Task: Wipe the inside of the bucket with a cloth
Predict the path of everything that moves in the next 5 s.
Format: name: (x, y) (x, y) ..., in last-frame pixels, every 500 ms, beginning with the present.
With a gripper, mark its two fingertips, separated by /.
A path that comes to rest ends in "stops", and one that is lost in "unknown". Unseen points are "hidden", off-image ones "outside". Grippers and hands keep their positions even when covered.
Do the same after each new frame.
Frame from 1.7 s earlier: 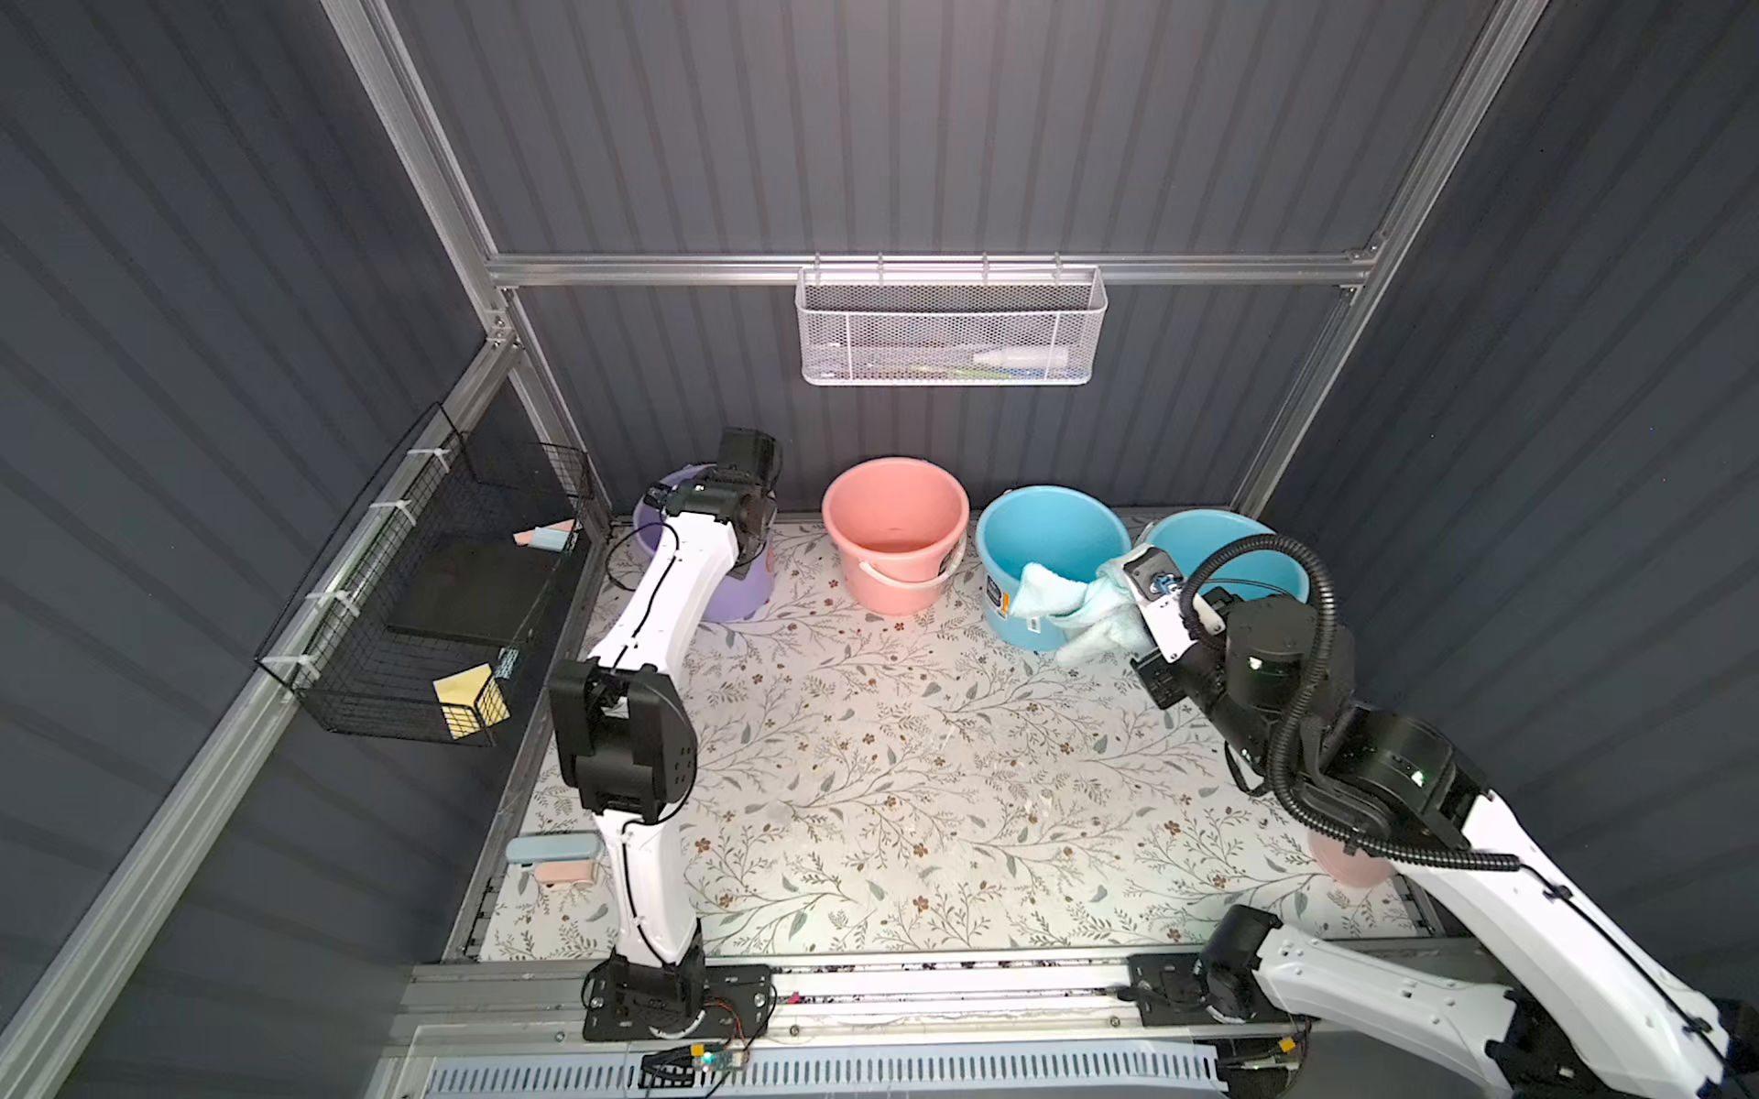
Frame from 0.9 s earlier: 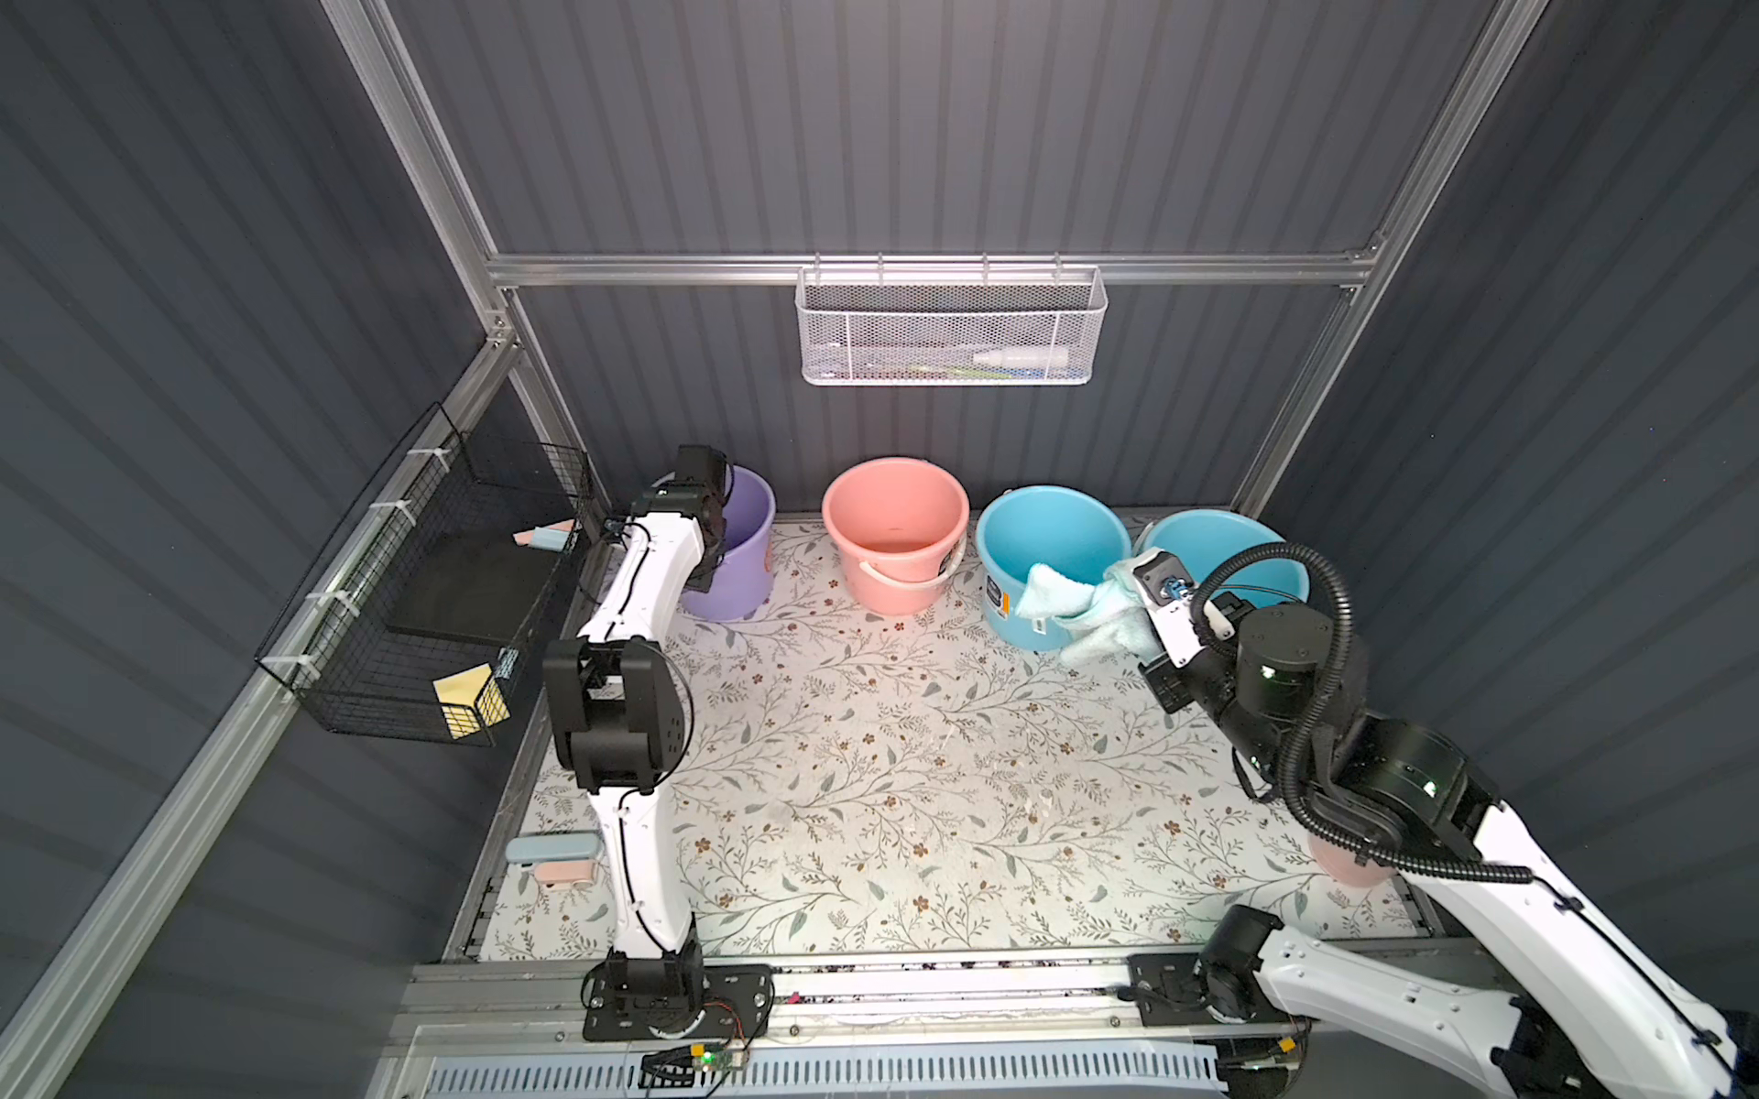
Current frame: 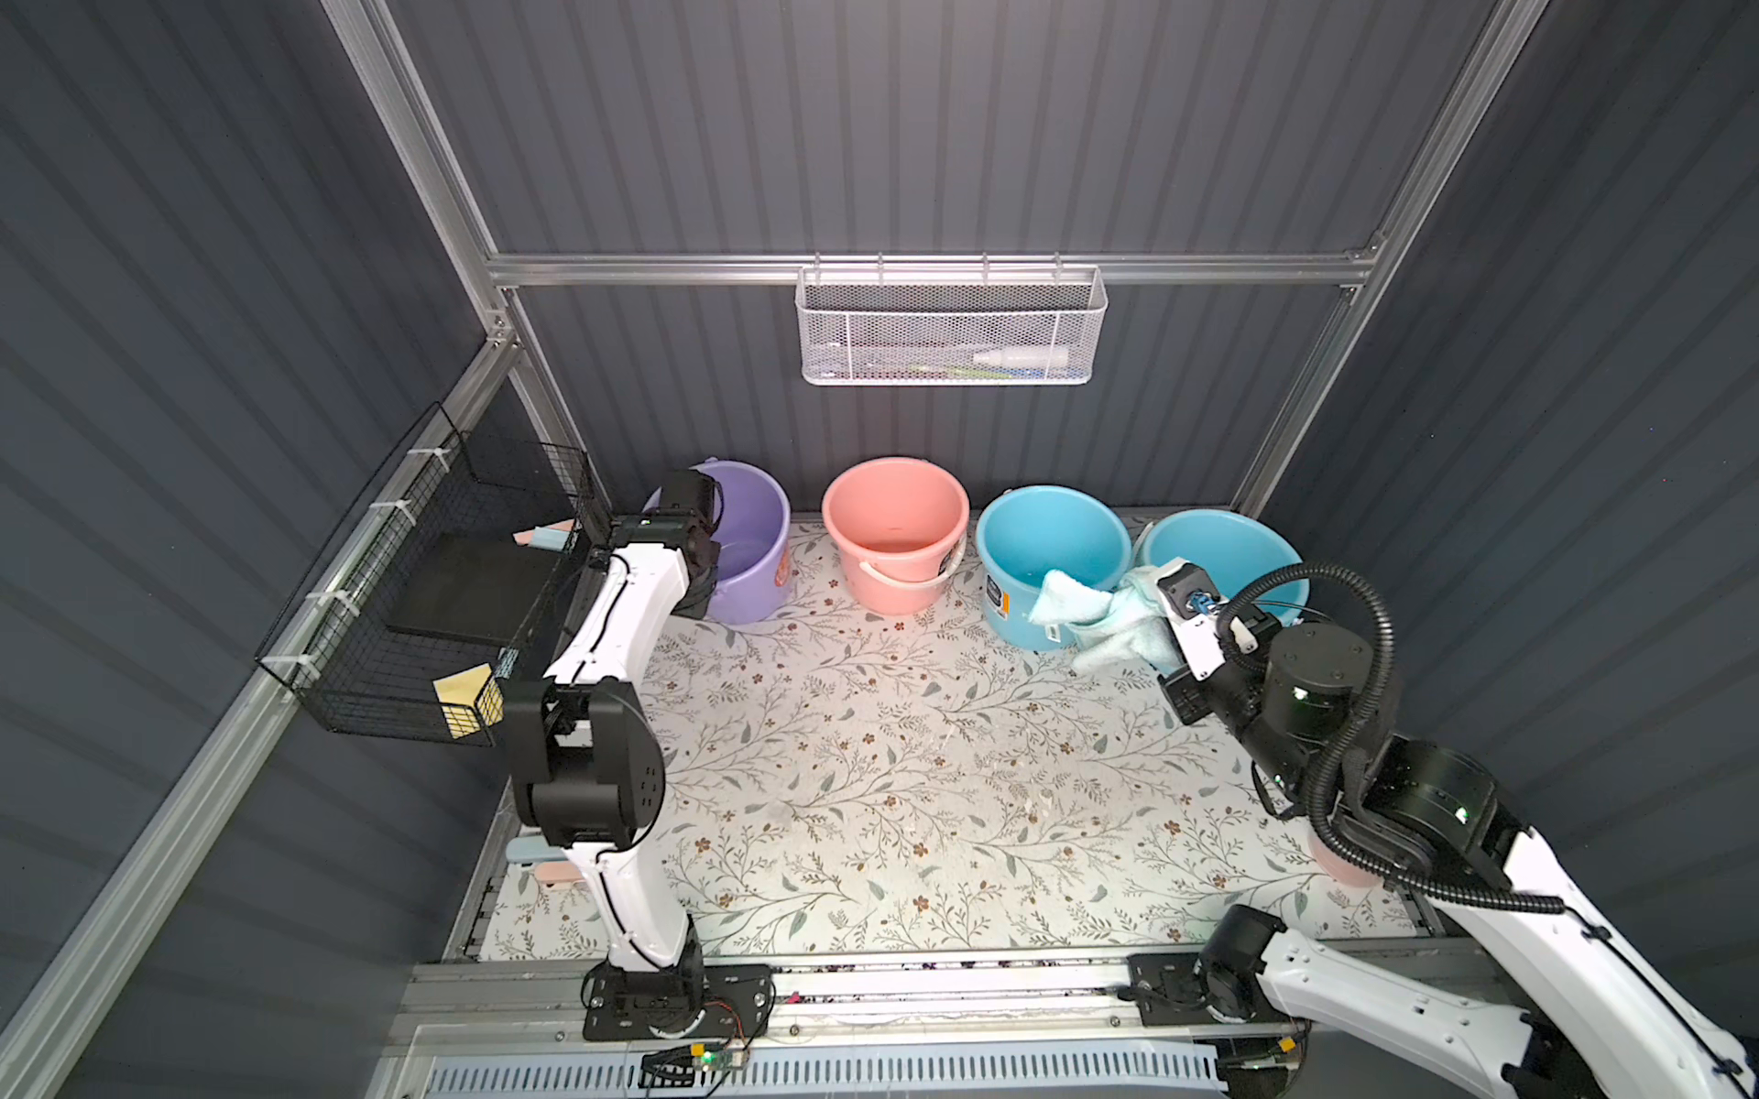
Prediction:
purple bucket: (728, 541) (760, 587) (798, 626) (862, 657) (925, 687) (971, 704) (981, 704) (982, 694) (987, 681) (992, 720) (975, 735)
pale mint cloth: (1110, 618) (1099, 613) (1093, 608) (1078, 592) (1050, 595) (1003, 657) (977, 713) (962, 719) (957, 714) (969, 756) (946, 761)
robot's left gripper: (688, 592)/(690, 587) (683, 631)/(686, 625) (741, 675)/(744, 670) (773, 658)/(779, 655) (859, 679)/(865, 678) (897, 689)/(904, 689) (913, 688)/(919, 688) (912, 680)/(919, 680) (911, 674)/(917, 673) (916, 697)/(923, 698) (905, 709)/(912, 709)
robot's right gripper: (1161, 605)/(1165, 603) (1150, 603)/(1154, 601) (1148, 592)/(1152, 590) (1129, 582)/(1133, 579) (1100, 585)/(1104, 583) (1053, 658)/(1057, 657) (997, 717)/(1000, 716) (953, 715)/(956, 715) (981, 695)/(984, 693) (1008, 768)/(1009, 765) (957, 808)/(958, 806)

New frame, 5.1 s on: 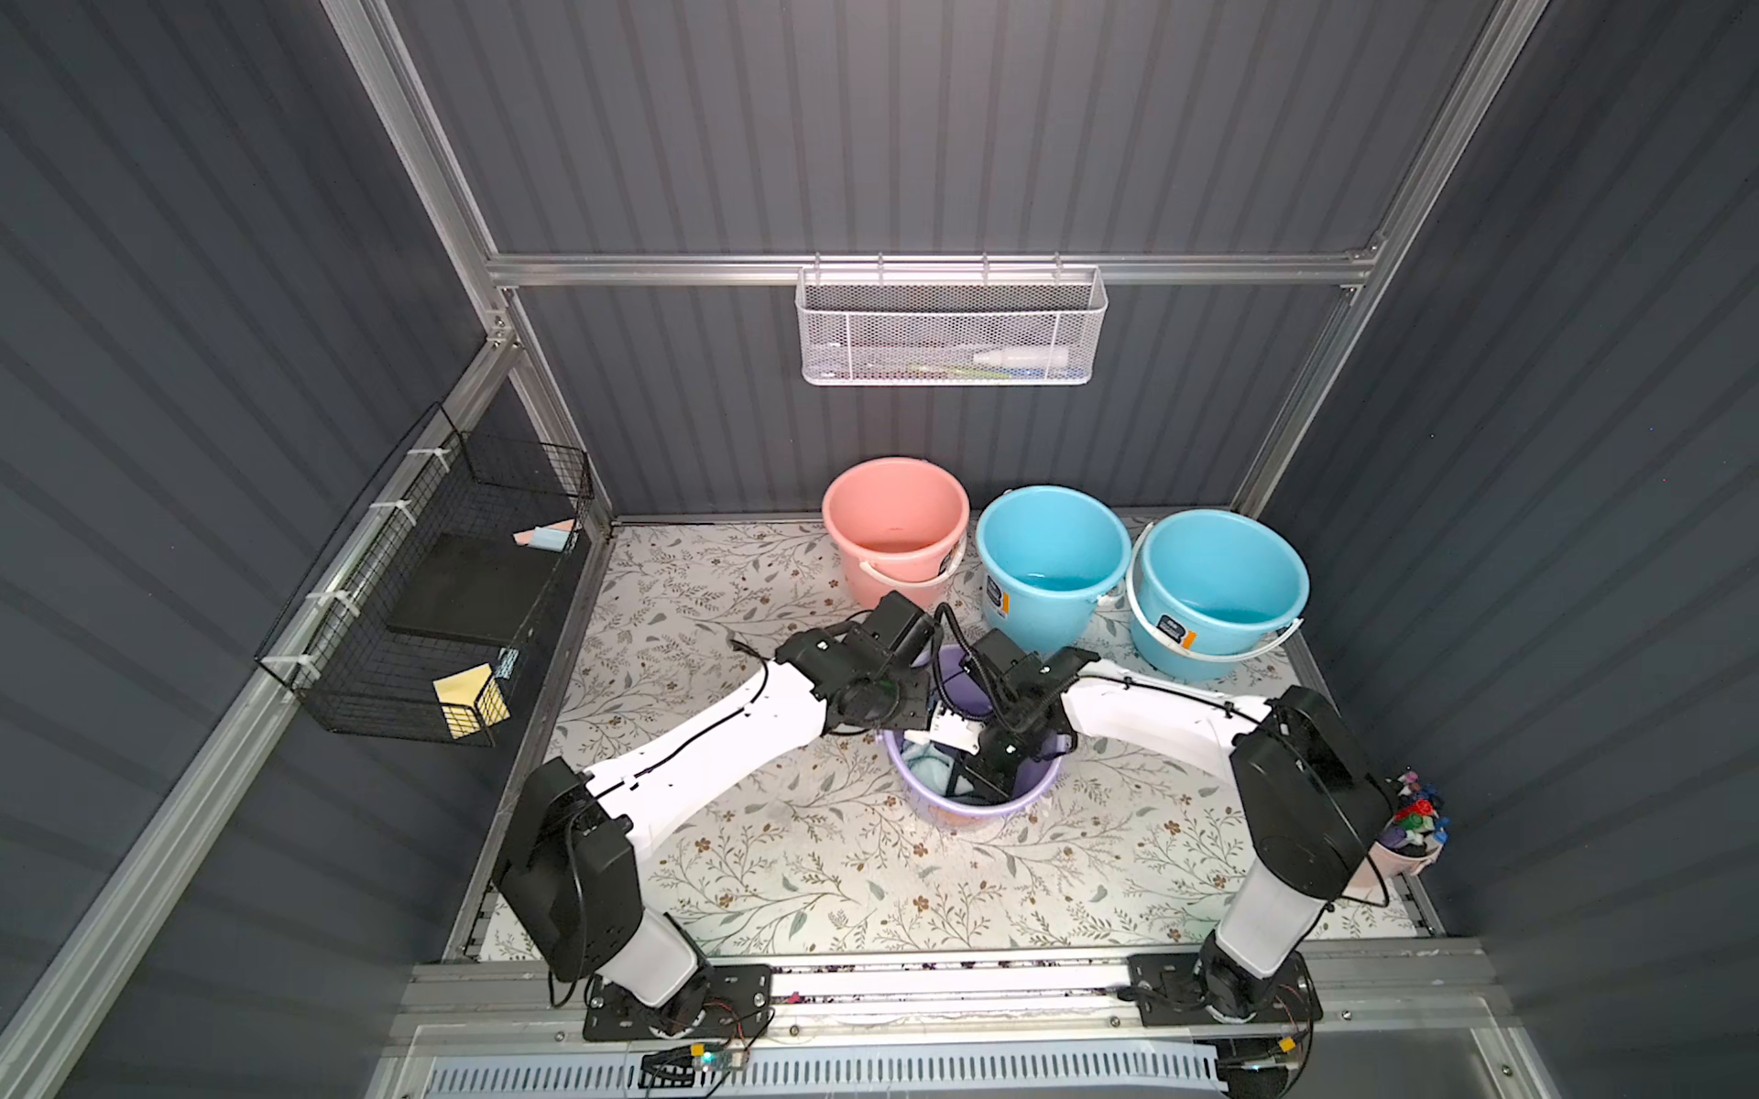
pale mint cloth: (943, 761) (943, 731) (968, 739) (995, 756) (974, 767) (958, 758) (955, 732) (975, 731) (984, 753) (957, 748) (965, 712)
robot's right gripper: (948, 801)/(949, 799) (928, 726)/(930, 724) (968, 697)/(969, 695) (1018, 736)/(1019, 733) (1010, 806)/(1011, 803) (957, 770)/(958, 768) (955, 697)/(957, 695) (988, 681)/(990, 679) (1015, 748)/(1016, 745) (965, 784)/(967, 782) (972, 712)/(974, 710)

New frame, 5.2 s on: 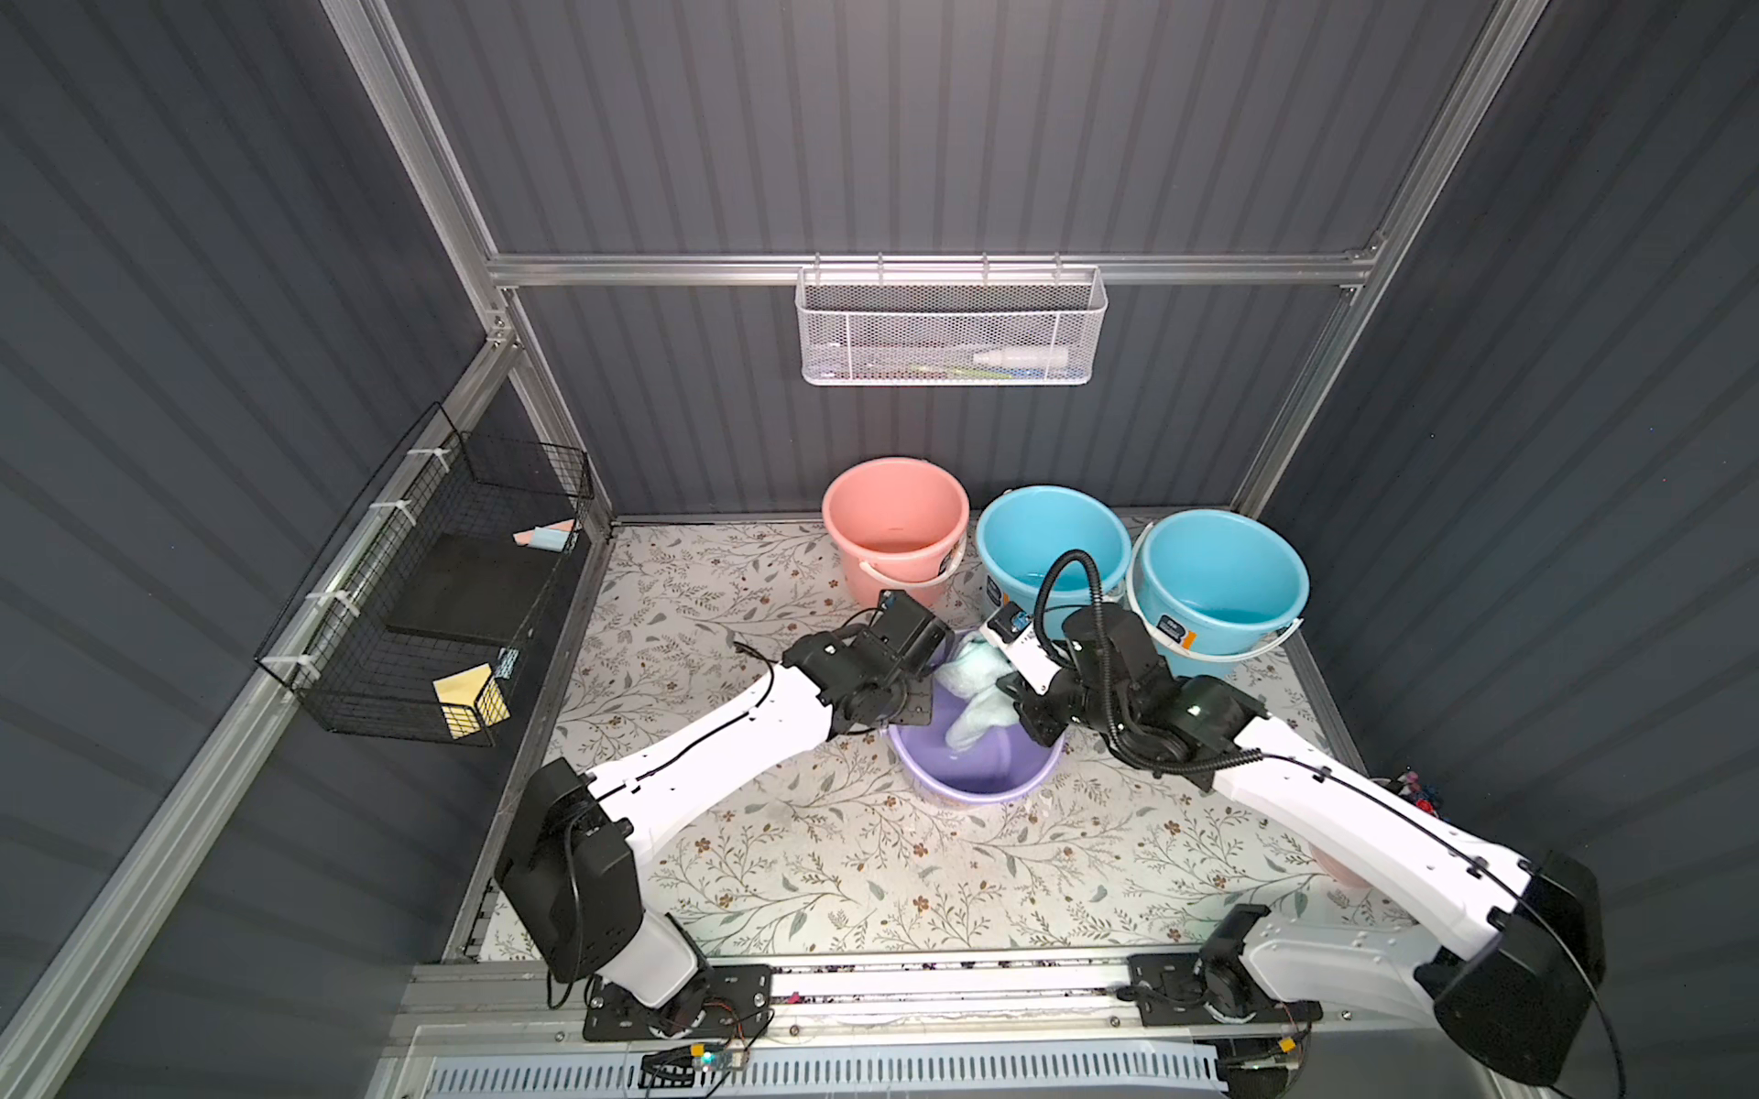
pale mint cloth: (979, 690) (981, 670) (981, 709) (979, 739) (991, 733) (992, 737) (988, 748) (975, 753) (961, 745) (960, 732) (973, 720)
robot's right gripper: (998, 682)/(1001, 679) (997, 647)/(997, 644) (967, 679)/(966, 676) (954, 714)/(953, 711) (974, 702)/(973, 699) (1024, 698)/(1023, 694) (1029, 713)/(1027, 709) (1007, 721)/(1006, 718) (986, 706)/(986, 703) (995, 715)/(995, 712) (1004, 704)/(1006, 701)

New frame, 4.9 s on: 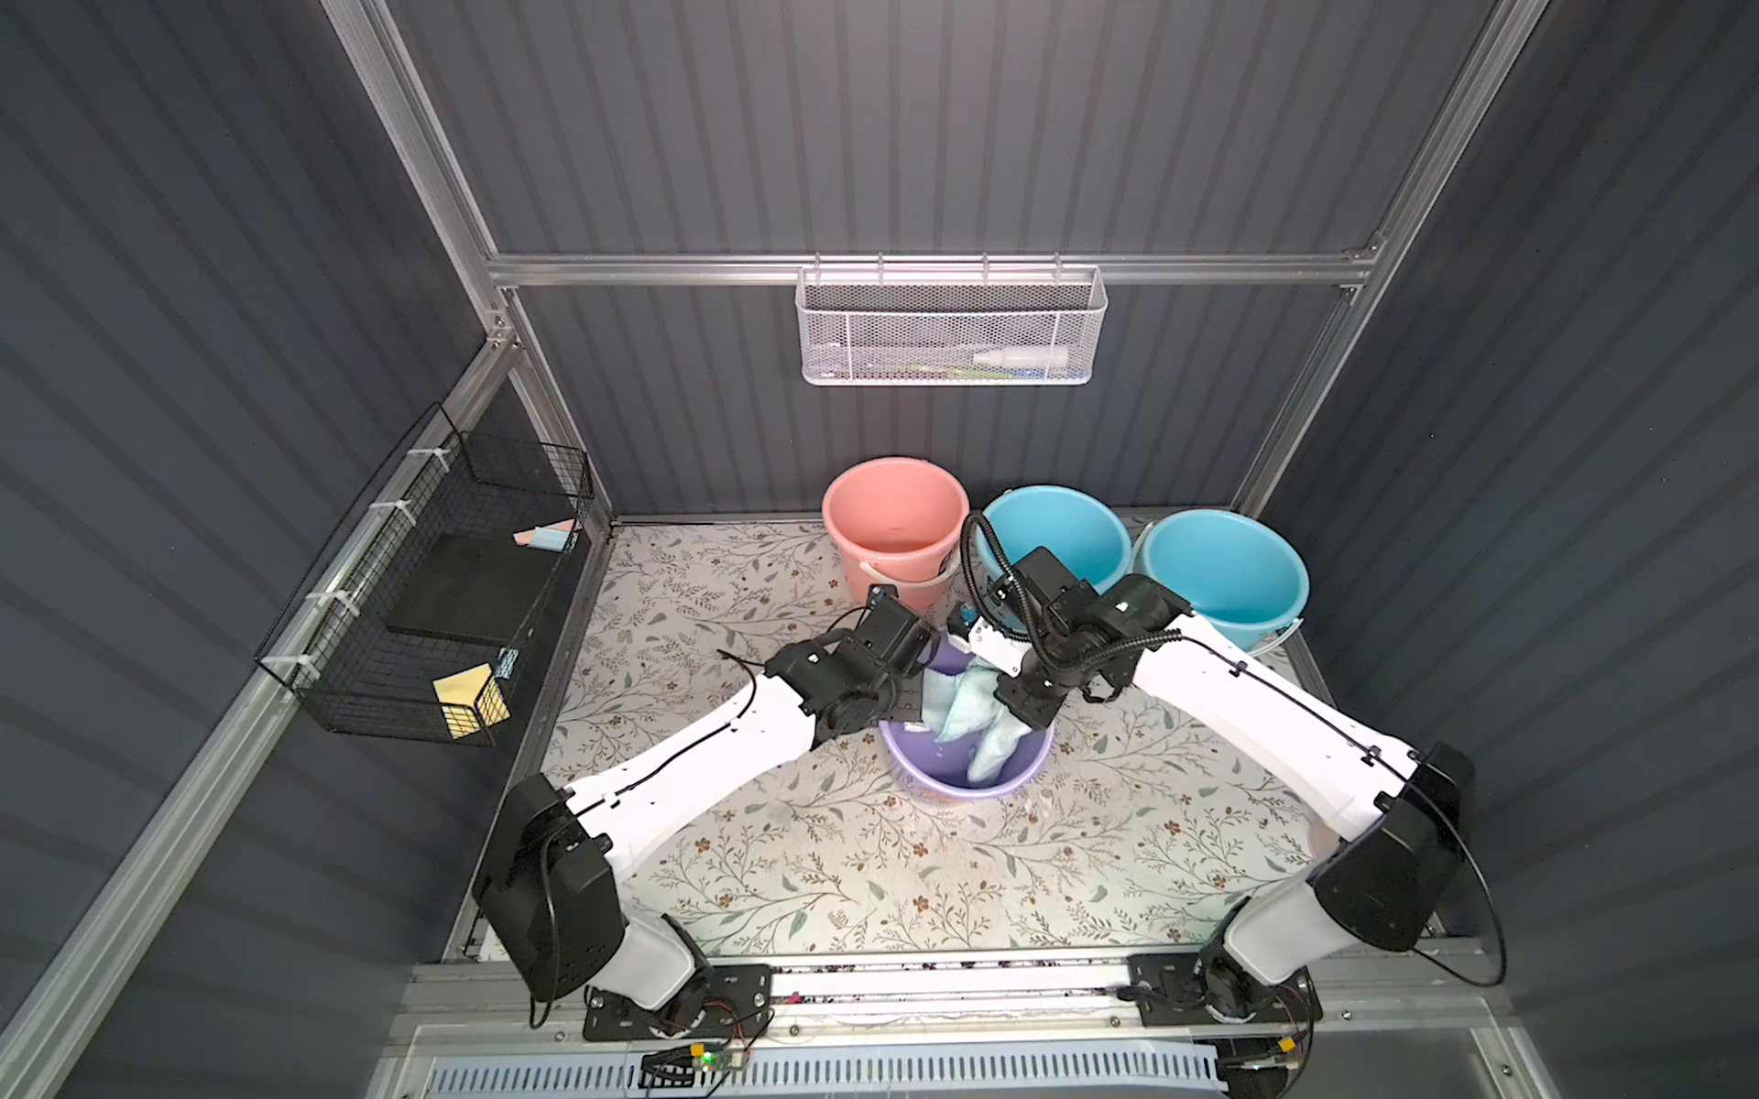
pale mint cloth: (973, 717) (973, 731) (958, 739) (946, 741) (946, 733) (949, 723) (942, 726) (934, 728) stops
robot's right gripper: (1007, 700)/(1008, 698) (987, 737)/(990, 736) (965, 773)/(968, 772) (956, 764)/(959, 763) (960, 743)/(963, 742) (947, 724)/(950, 725) (926, 747)/(929, 748) (927, 758)/(929, 758) (935, 754)/(938, 754) (938, 728)/(941, 728) (897, 707)/(900, 709)

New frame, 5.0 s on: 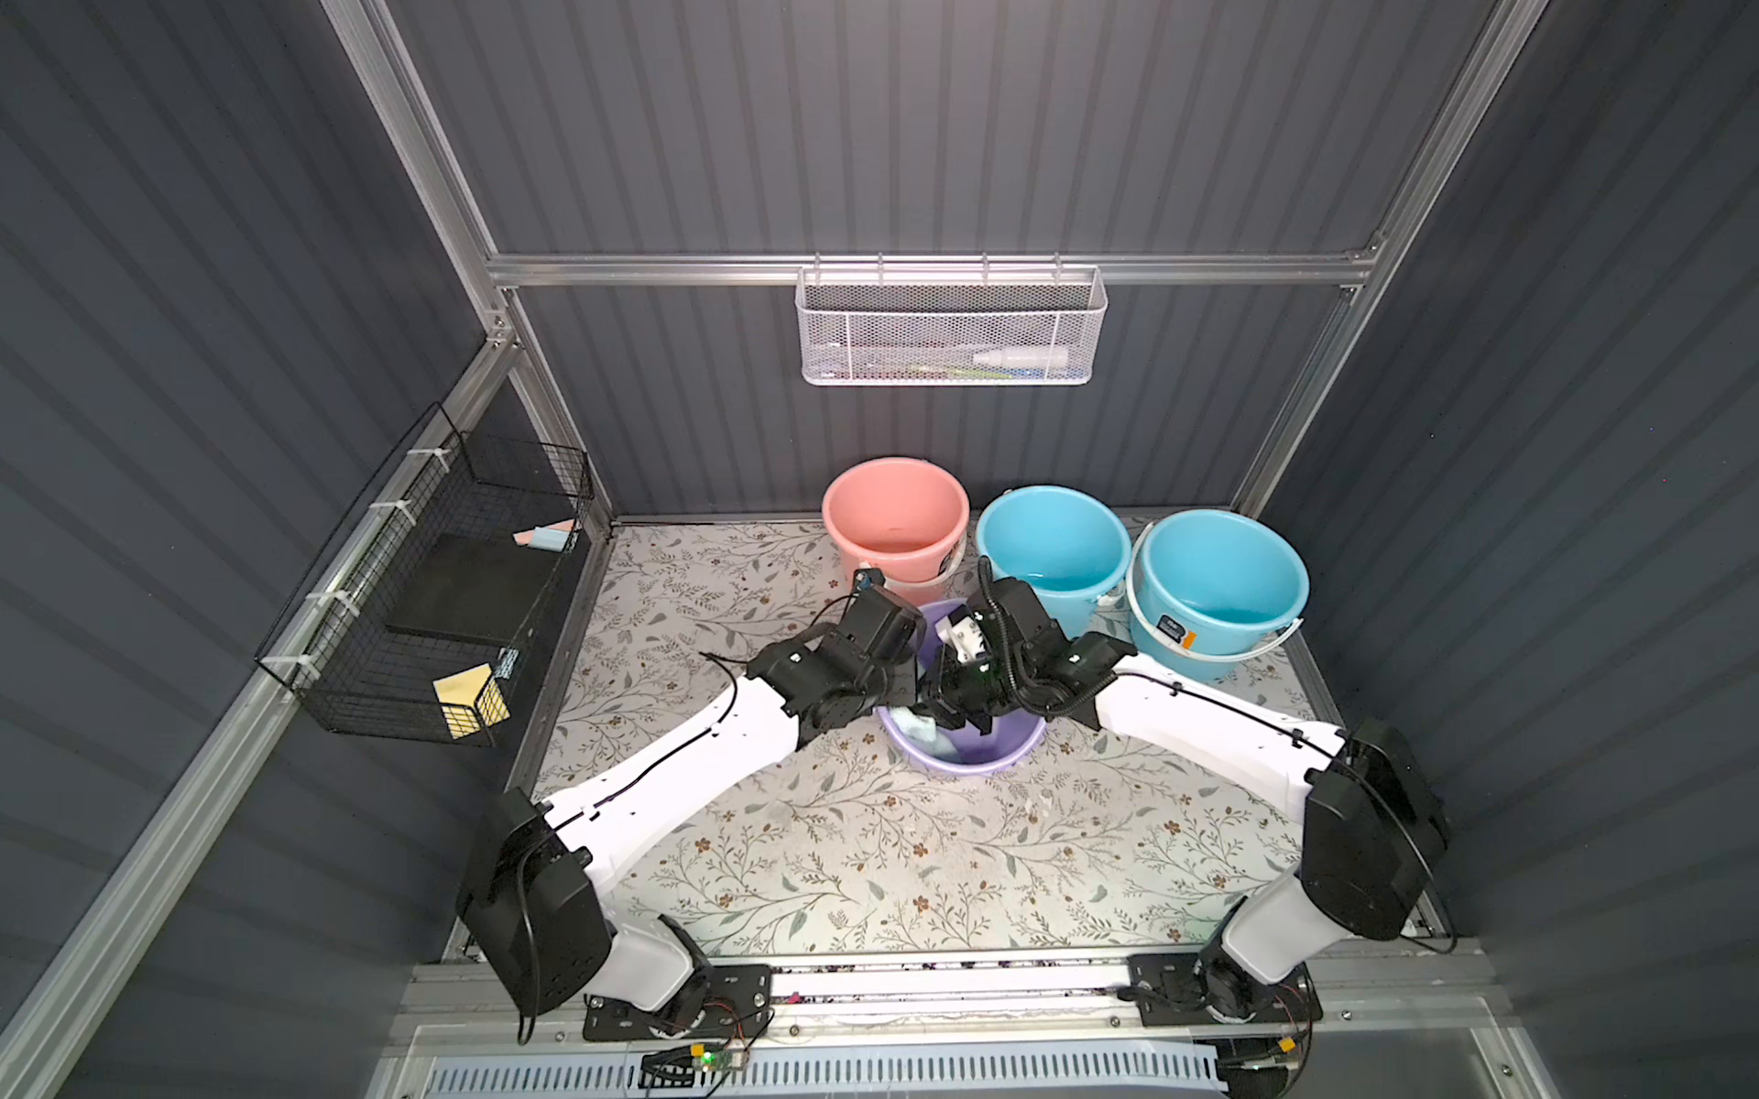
pale mint cloth: (929, 717) (934, 717) (957, 719) (960, 689) (953, 664) (951, 670) (954, 712) (954, 720) (967, 692) (954, 668) (1020, 687)
robot's right gripper: (897, 707)/(900, 709) (901, 724)/(903, 726) (907, 722)/(910, 723) (946, 685)/(949, 685) (946, 635)/(949, 634) (945, 640)/(947, 638) (940, 703)/(941, 700) (949, 718)/(950, 716) (971, 671)/(972, 668) (957, 638)/(958, 635) (1028, 652)/(1029, 649)

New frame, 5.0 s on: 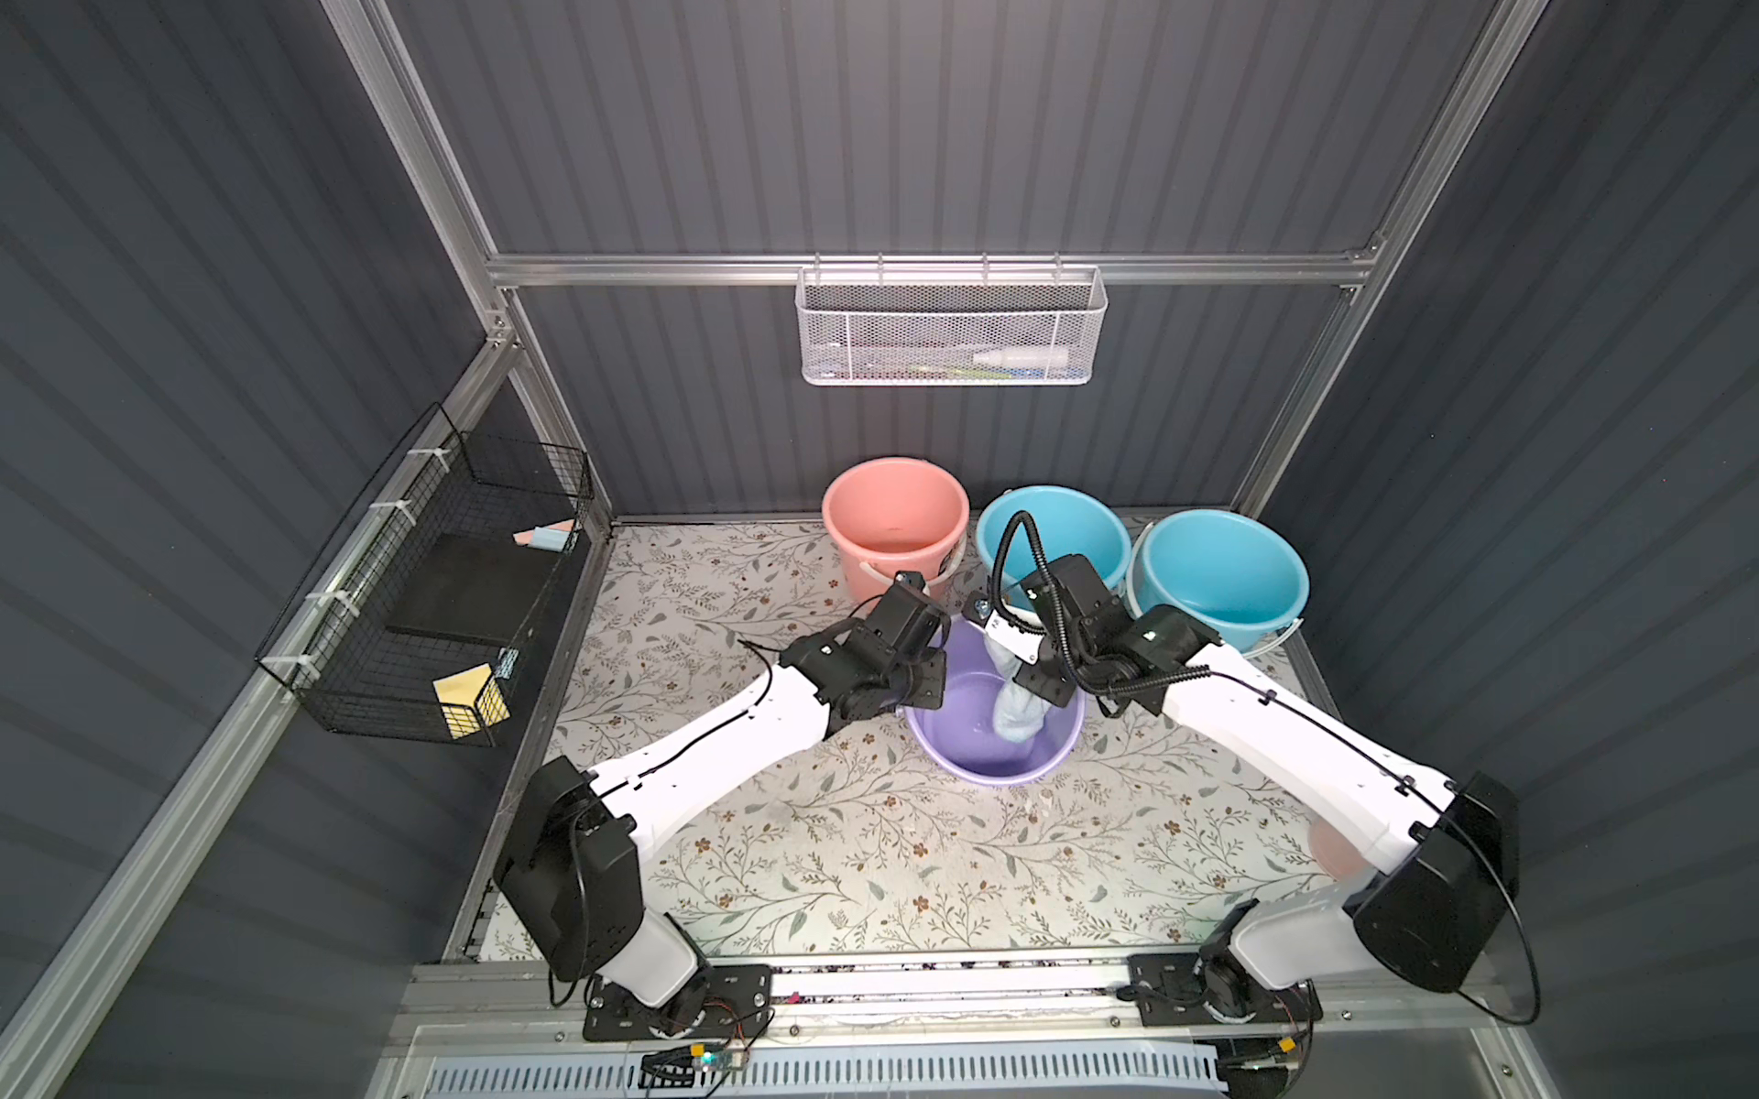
pale mint cloth: (1020, 687) (987, 701) (957, 710) (959, 640) (979, 626) (1017, 704) (986, 733) (956, 677) (956, 626) (1000, 652) (1009, 701)
robot's right gripper: (1028, 652)/(1029, 649) (1031, 751)/(1032, 748) (939, 716)/(940, 714) (950, 626)/(952, 624) (997, 614)/(999, 612) (1054, 686)/(1055, 683) (996, 765)/(997, 762) (937, 685)/(939, 683) (955, 614)/(958, 611) (1015, 614)/(1016, 612) (1058, 709)/(1060, 705)

